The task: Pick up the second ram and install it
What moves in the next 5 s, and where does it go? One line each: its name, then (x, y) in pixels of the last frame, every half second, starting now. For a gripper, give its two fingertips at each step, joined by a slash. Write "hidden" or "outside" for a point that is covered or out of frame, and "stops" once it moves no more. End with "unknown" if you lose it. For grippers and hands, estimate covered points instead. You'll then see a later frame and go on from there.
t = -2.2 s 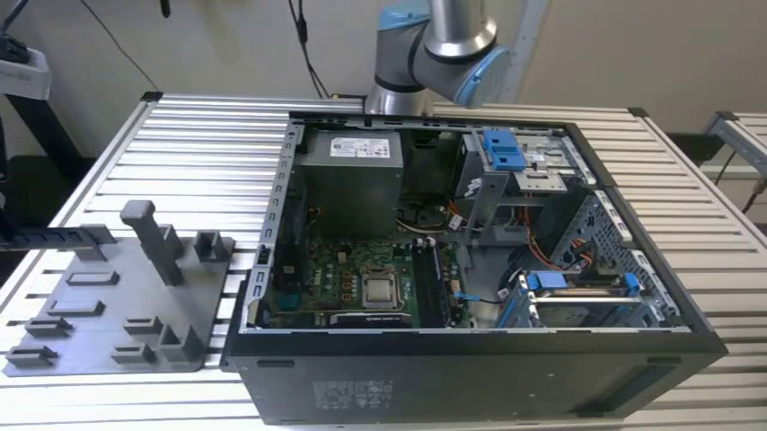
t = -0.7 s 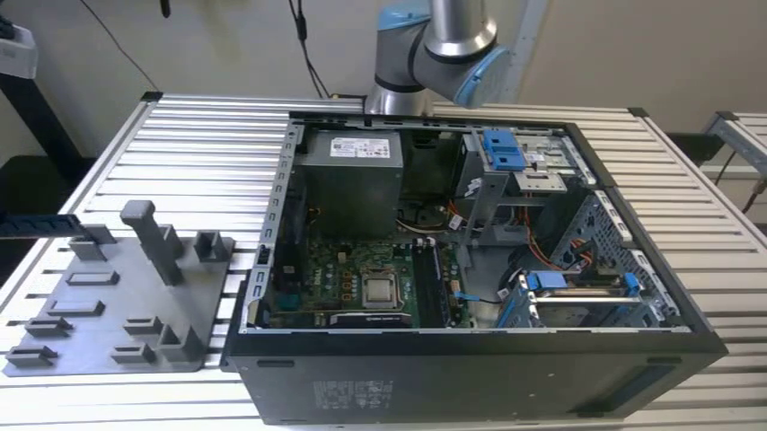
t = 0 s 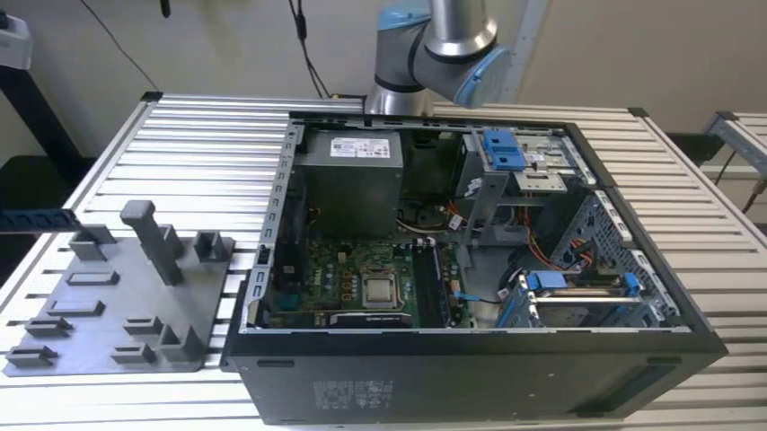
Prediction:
blue RAM stick: (0, 220) (0, 216) (0, 210) (0, 202) (0, 192) (0, 183) (0, 175) (0, 168) stops

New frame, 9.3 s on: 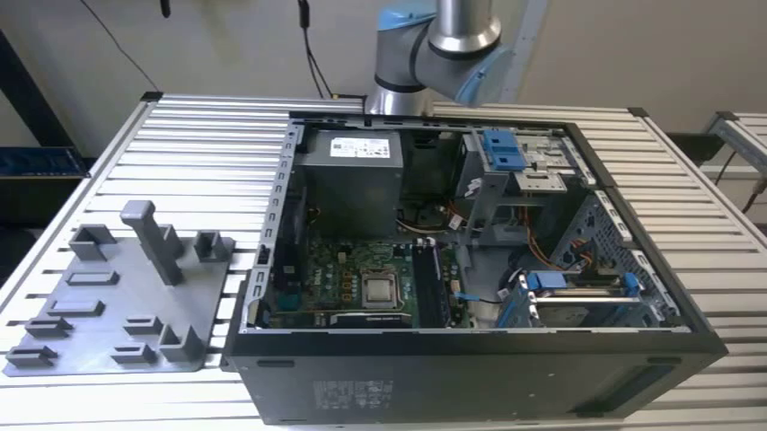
blue RAM stick: (0, 163) (0, 163) (1, 163) (1, 163) (3, 163) (7, 163) (11, 163) (16, 163) (22, 163) (28, 163) (35, 163)
gripper: outside outside outside outside outside outside outside (3, 163)/outside (9, 163)/(6, 167) (17, 163)/(14, 167) (22, 163)/(19, 167)

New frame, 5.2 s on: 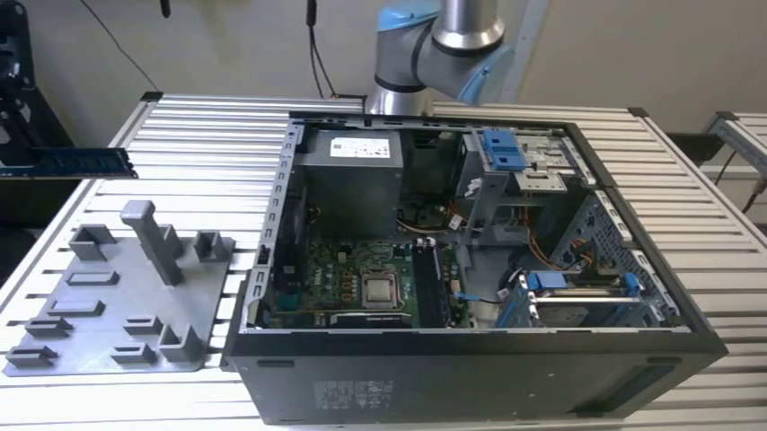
blue RAM stick: (37, 163) (42, 163) (47, 163) (51, 163) (56, 164) (61, 164) (69, 164) (82, 164) (92, 164) (98, 164) (103, 164)
gripper: (24, 163)/(21, 167) (30, 163)/(28, 167) (35, 163)/(32, 167) (37, 163)/(34, 167) (38, 163)/(36, 167) (45, 163)/(42, 167) (59, 163)/(56, 167) (73, 163)/(70, 167) (82, 163)/(80, 166) (88, 163)/(86, 166) (93, 163)/(90, 166)

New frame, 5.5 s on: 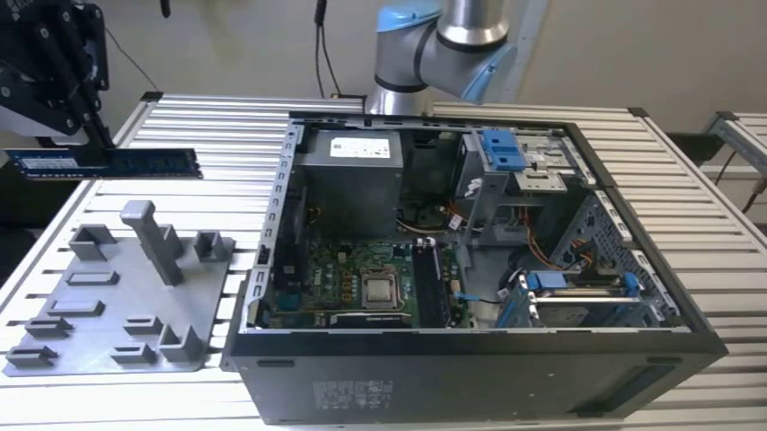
blue RAM stick: (107, 164) (110, 164) (114, 164) (121, 164) (128, 164) (134, 164) (139, 164) (143, 164) (148, 164) (152, 164) (156, 164)
gripper: (96, 163)/(94, 166) (100, 163)/(98, 166) (103, 163)/(101, 166) (111, 163)/(109, 166) (119, 163)/(117, 166) (124, 163)/(122, 166) (129, 163)/(127, 166) (134, 163)/(132, 166) (139, 163)/(137, 166) (143, 163)/(142, 166) (147, 162)/(145, 166)

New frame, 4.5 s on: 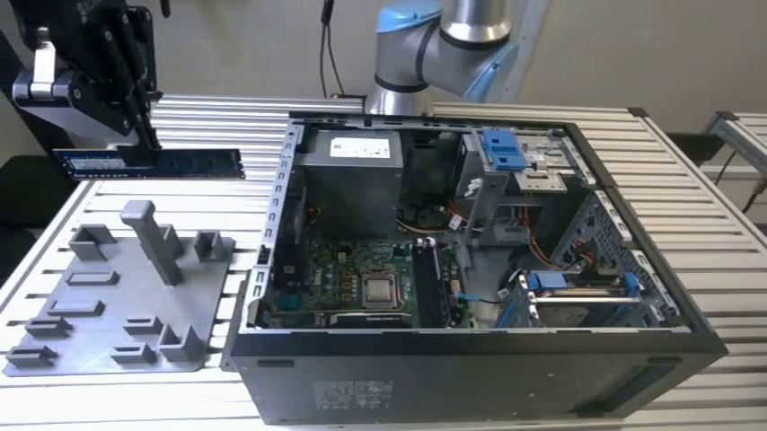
blue RAM stick: (152, 164) (156, 164) (159, 164) (162, 164) (164, 164) (167, 164) (170, 164) (177, 164) (190, 164) (216, 165) (243, 165)
gripper: (143, 163)/(142, 166) (147, 162)/(145, 166) (151, 162)/(149, 166) (153, 162)/(152, 166) (155, 162)/(154, 166) (158, 162)/(156, 166) (161, 162)/(159, 166) (169, 162)/(167, 166) (181, 162)/(180, 166) (207, 162)/(206, 166) (237, 162)/(236, 166)

